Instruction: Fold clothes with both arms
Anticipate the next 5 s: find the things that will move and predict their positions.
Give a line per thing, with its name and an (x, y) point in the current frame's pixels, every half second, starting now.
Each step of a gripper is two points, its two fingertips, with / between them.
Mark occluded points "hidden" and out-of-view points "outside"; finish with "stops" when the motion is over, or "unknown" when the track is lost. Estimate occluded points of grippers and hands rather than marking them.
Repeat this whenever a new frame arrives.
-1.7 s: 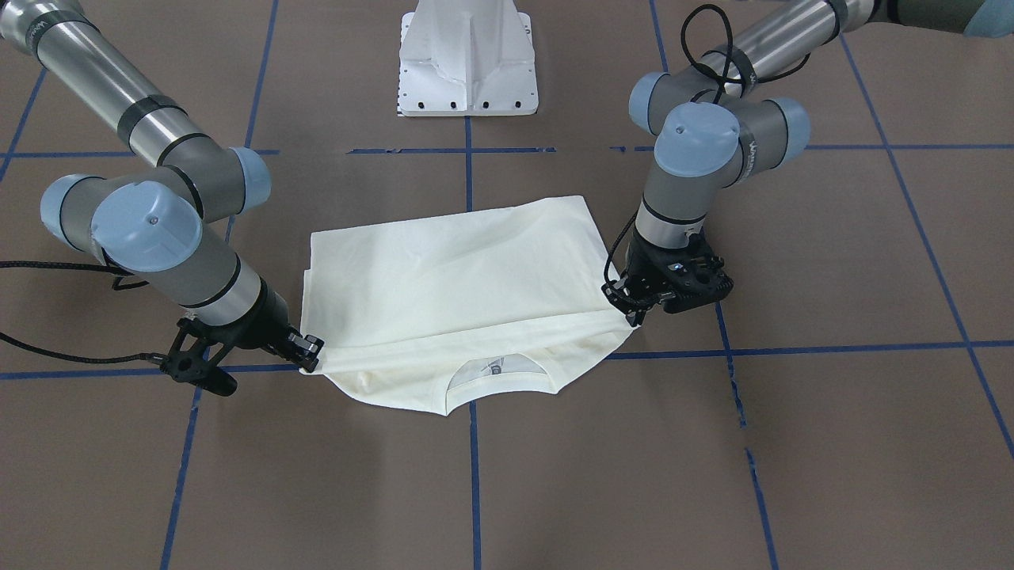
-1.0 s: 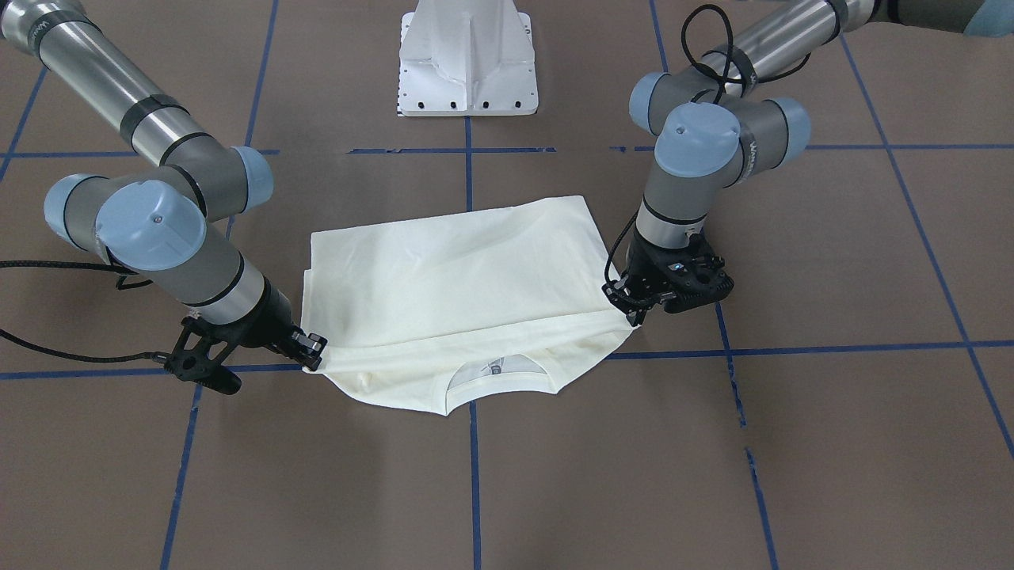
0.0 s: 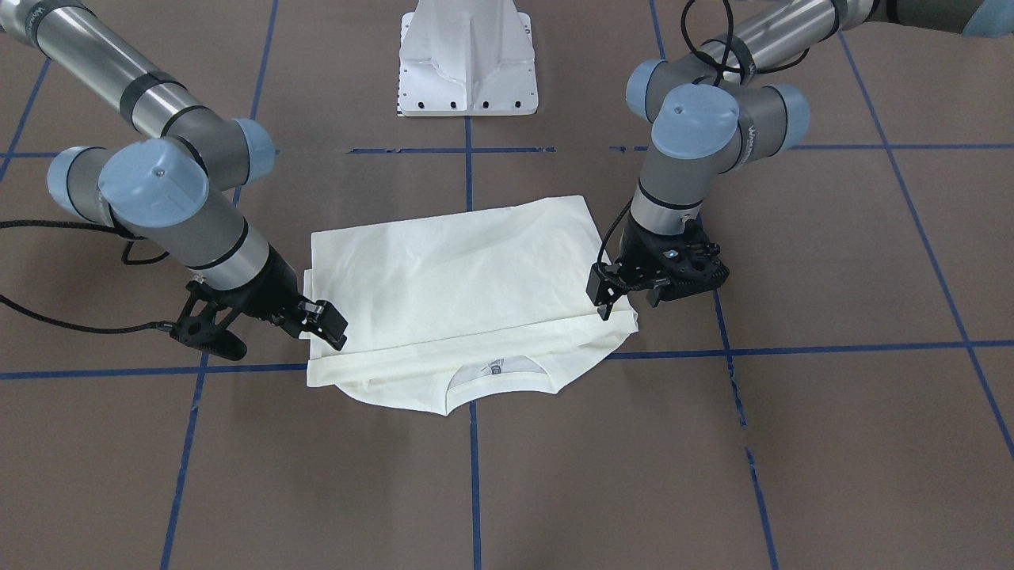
cream T-shirt: (464, 302) (464, 302) (464, 302) (464, 302) (464, 302) (445, 283) (408, 247) (371, 211) stops
robot's left gripper: (647, 306)/(607, 316) (649, 293)/(596, 305) (647, 291)/(594, 303) (647, 290)/(594, 303) (647, 291)/(594, 303) (647, 291)/(594, 304) (646, 290)/(593, 302) (644, 289)/(591, 301) (613, 261)/(562, 273) (561, 202)/(520, 218) (527, 173)/(508, 184)
robot's right gripper: (339, 346)/(301, 335) (325, 278)/(280, 266) (335, 259)/(292, 249) (337, 251)/(311, 245) (331, 244)/(325, 243) (325, 233)/(325, 233) (287, 151)/(286, 151) (278, 102)/(276, 102) (294, 114)/(268, 111) (298, 146)/(252, 140) (297, 157)/(252, 151)

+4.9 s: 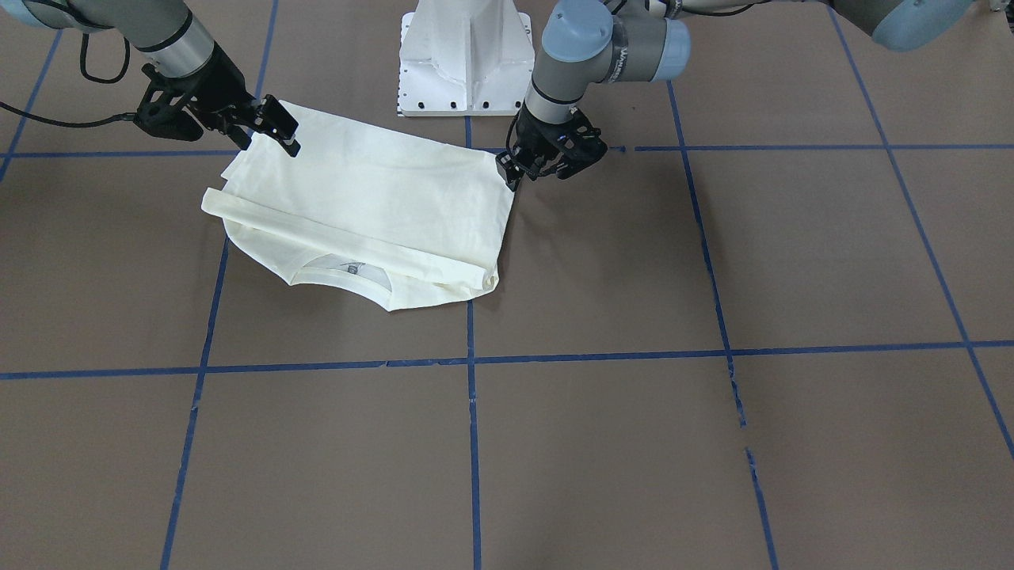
cream T-shirt: (369, 212) (369, 212) (369, 212) (369, 212) (369, 212) (372, 212) (382, 212) (393, 212) (418, 244) (439, 273) (449, 294)
robot's left gripper: (532, 176)/(508, 189) (521, 163)/(506, 171) (522, 160)/(505, 169) (520, 159)/(504, 169) (518, 159)/(503, 168) (512, 164)/(510, 165) (516, 162)/(516, 162) (542, 178)/(542, 178) (567, 255)/(567, 256) (574, 343)/(573, 343) (552, 414)/(552, 414)
robot's right gripper: (296, 155)/(251, 149) (302, 161)/(257, 155) (301, 162)/(256, 157) (300, 166)/(256, 159) (299, 167)/(254, 160) (297, 168)/(252, 161) (295, 170)/(250, 162) (293, 172)/(248, 165) (285, 178)/(241, 169) (277, 186)/(233, 177) (276, 189)/(232, 179)

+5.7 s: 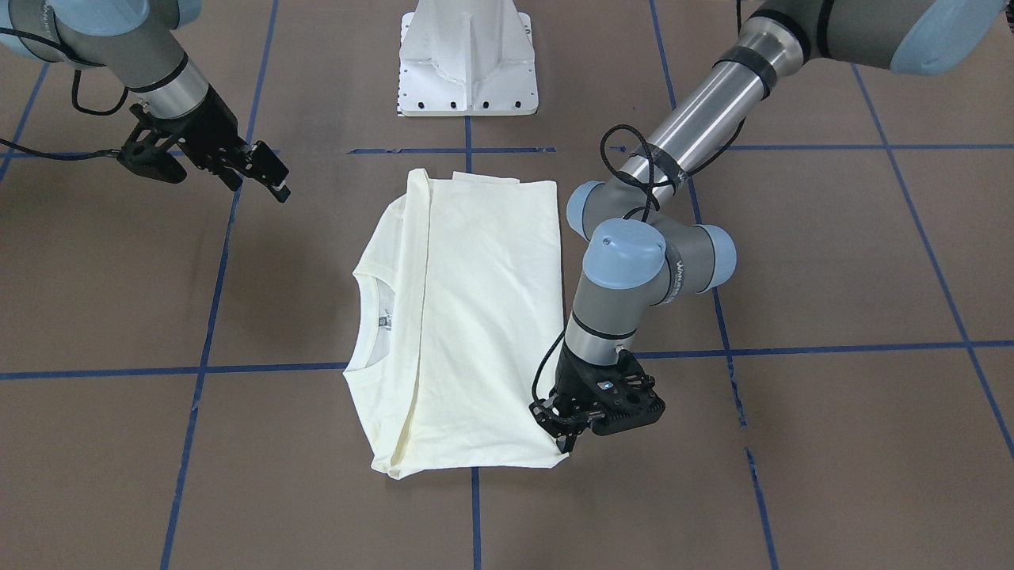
robot's left gripper: (563, 446)/(563, 446) (583, 450)/(575, 452) (613, 409)/(569, 418) (636, 340)/(581, 344) (627, 311)/(571, 312) (626, 309)/(570, 310) (625, 308)/(570, 309) (622, 307)/(567, 307) (622, 307)/(567, 308) (617, 304)/(562, 305) (609, 300)/(555, 300)
robot's right gripper: (285, 200)/(241, 189) (296, 205)/(251, 195) (334, 210)/(285, 200) (414, 203)/(361, 198) (442, 192)/(389, 191) (450, 199)/(399, 196) (439, 200)/(388, 194) (434, 201)/(385, 194) (429, 200)/(379, 193) (418, 206)/(368, 198) (397, 211)/(345, 203)

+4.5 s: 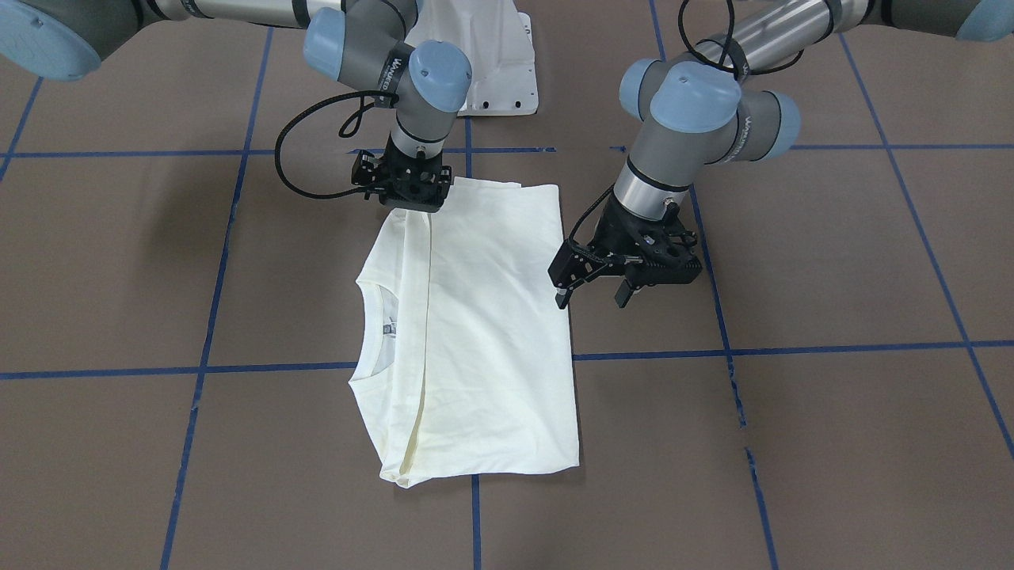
robot's left gripper: (617, 304)/(562, 305) (609, 300)/(555, 300) (607, 298)/(553, 298) (598, 290)/(546, 291) (576, 228)/(533, 237) (565, 175)/(528, 191) (567, 179)/(531, 196) (567, 185)/(534, 200) (561, 189)/(538, 200) stops
robot's right gripper: (419, 205)/(369, 198) (398, 211)/(347, 203) (366, 209)/(312, 200) (383, 206)/(325, 201) (411, 173)/(351, 175) (430, 156)/(372, 161) (430, 158)/(372, 163) (428, 160)/(370, 165) stops

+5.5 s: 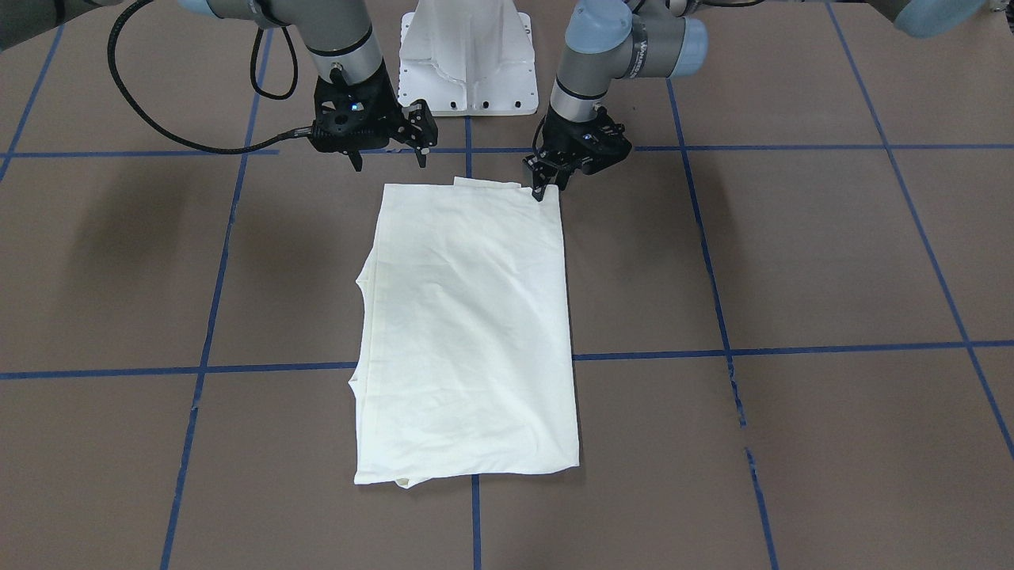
robot's left gripper: (558, 189)/(537, 199) (545, 194)/(543, 195) (540, 192)/(539, 192) (534, 187)/(533, 187) stops
robot's right gripper: (421, 166)/(362, 169) (420, 166)/(362, 170) (419, 166)/(362, 166) (435, 158)/(386, 147) (428, 179)/(380, 166) (418, 196)/(369, 186) (422, 209)/(373, 200) (418, 213)/(370, 204) (416, 216)/(370, 206) (408, 216)/(383, 210) (402, 214)/(398, 214)

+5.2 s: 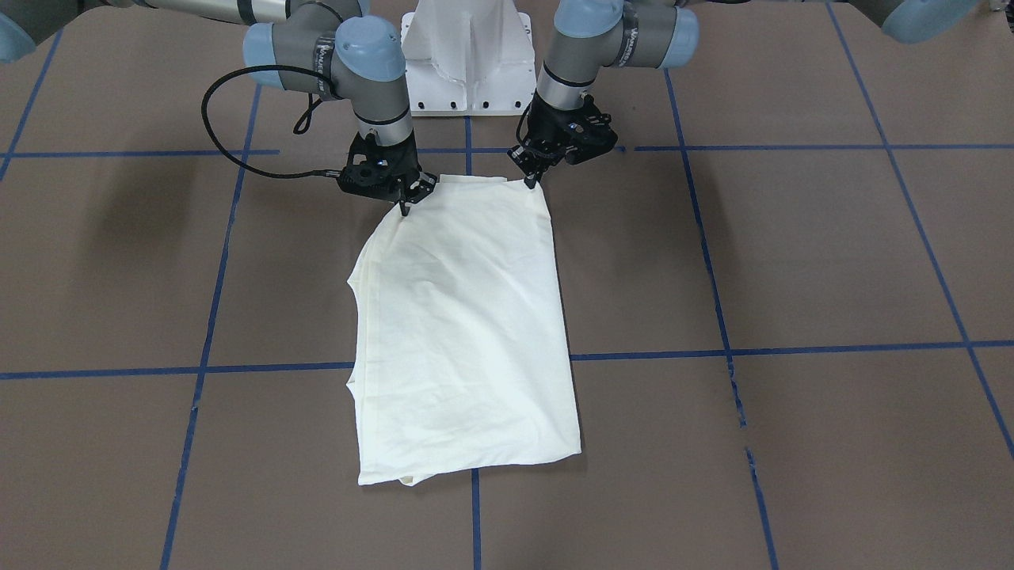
cream T-shirt: (463, 329) (464, 300) (465, 271) (469, 264) (473, 264) (478, 275) (483, 294) (488, 314) (491, 326) stops
robot's left gripper: (530, 186)/(529, 186) (525, 176)/(524, 176) (508, 122)/(507, 122) (503, 88)/(501, 88) (516, 120)/(514, 120) (539, 173)/(537, 174) (556, 220)/(555, 220) (562, 259)/(561, 260) (577, 291)/(576, 292) (575, 304)/(574, 305) (587, 311)/(576, 316)
robot's right gripper: (404, 214)/(402, 214) (407, 210)/(406, 209) (396, 162)/(394, 161) (402, 144)/(401, 144) (400, 176)/(398, 176) (415, 234)/(414, 234) (426, 292)/(424, 291) (437, 322)/(435, 321) (438, 343)/(437, 343) (446, 350)/(444, 349) (458, 363)/(421, 352)

